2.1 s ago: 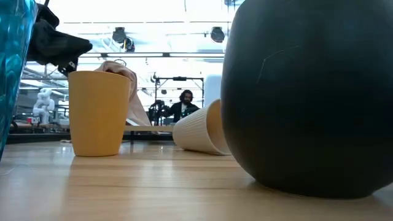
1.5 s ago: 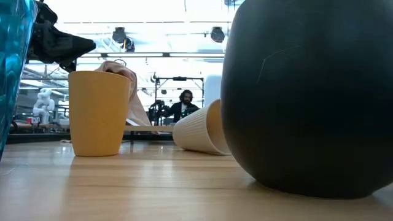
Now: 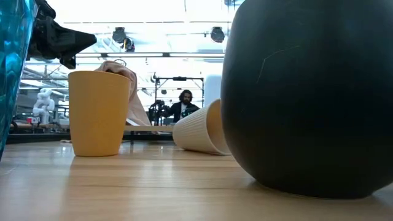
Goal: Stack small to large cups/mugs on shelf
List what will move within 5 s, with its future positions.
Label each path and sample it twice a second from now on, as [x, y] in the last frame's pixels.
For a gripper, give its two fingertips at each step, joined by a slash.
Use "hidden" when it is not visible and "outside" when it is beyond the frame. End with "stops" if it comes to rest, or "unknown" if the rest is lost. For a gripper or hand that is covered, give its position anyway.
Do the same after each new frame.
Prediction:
robot's right gripper: [300, 66]/[299, 67] [302, 55]/[297, 66] [304, 16]/[294, 31] outside [272, 17]/[265, 25] [294, 39]/[285, 40] [323, 70]/[307, 72] [324, 88]/[307, 92] [322, 114]/[306, 114] [318, 120]/[303, 121] [317, 125]/[302, 126]

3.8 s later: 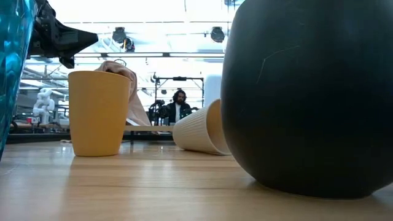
robot's right gripper: [322, 104]/[305, 105] [322, 123]/[306, 123] [319, 124]/[303, 125] [313, 130]/[298, 130] [302, 128]/[289, 129] [300, 129]/[287, 130] [296, 129]/[290, 130] [293, 129]/[293, 129] [279, 84]/[279, 84] [263, 27]/[263, 27] [255, 18]/[255, 18]

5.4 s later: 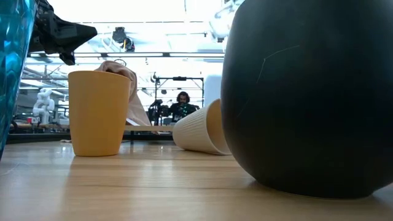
clear glass cup: [230, 21] [232, 42] [243, 55] hidden hidden hidden hidden hidden hidden hidden hidden
robot's left gripper: [97, 32]/[95, 31] [97, 36]/[96, 34] [97, 36]/[96, 34] [97, 37]/[96, 35] [97, 38]/[96, 37] [97, 38]/[96, 37] [97, 38]/[96, 37] [97, 38]/[96, 37] [97, 41]/[96, 39] stops
robot's right gripper: [235, 28]/[235, 28] [235, 46]/[235, 46] [242, 59]/[242, 60] [240, 82]/[240, 82] [239, 86]/[239, 86] [233, 86]/[233, 86] [239, 99]/[239, 99] [241, 104]/[241, 104] stops

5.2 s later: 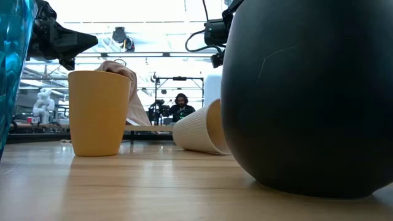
robot's left gripper: [97, 41]/[96, 40] [97, 41]/[96, 40] [97, 42]/[96, 40] [97, 41]/[96, 40] [97, 40]/[96, 39] [97, 34]/[95, 32] [95, 31]/[94, 29] [84, 20]/[81, 17] [32, 24]/[29, 20] outside outside
robot's right gripper: [241, 104]/[241, 104] [242, 104]/[241, 104] [241, 97]/[241, 96] [237, 47]/[237, 48] outside [261, 5]/[257, 11] [271, 17]/[266, 21] [296, 16]/[290, 22] stops

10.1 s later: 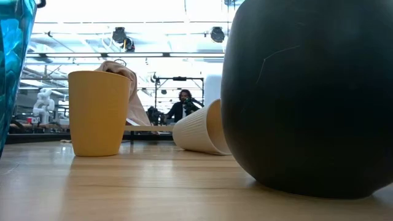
white mug: hidden hidden [66, 6] [104, 10] [141, 13] [181, 8] [203, 2] [209, 1] stops
robot's right gripper: [296, 18]/[290, 23] [296, 19]/[290, 25] [296, 20]/[290, 25] [296, 16]/[290, 22] [286, 36]/[281, 41] [273, 34]/[269, 40] [267, 9]/[259, 20] [246, 6]/[234, 22] [234, 4]/[219, 26] outside/[224, 9] outside/[214, 19]

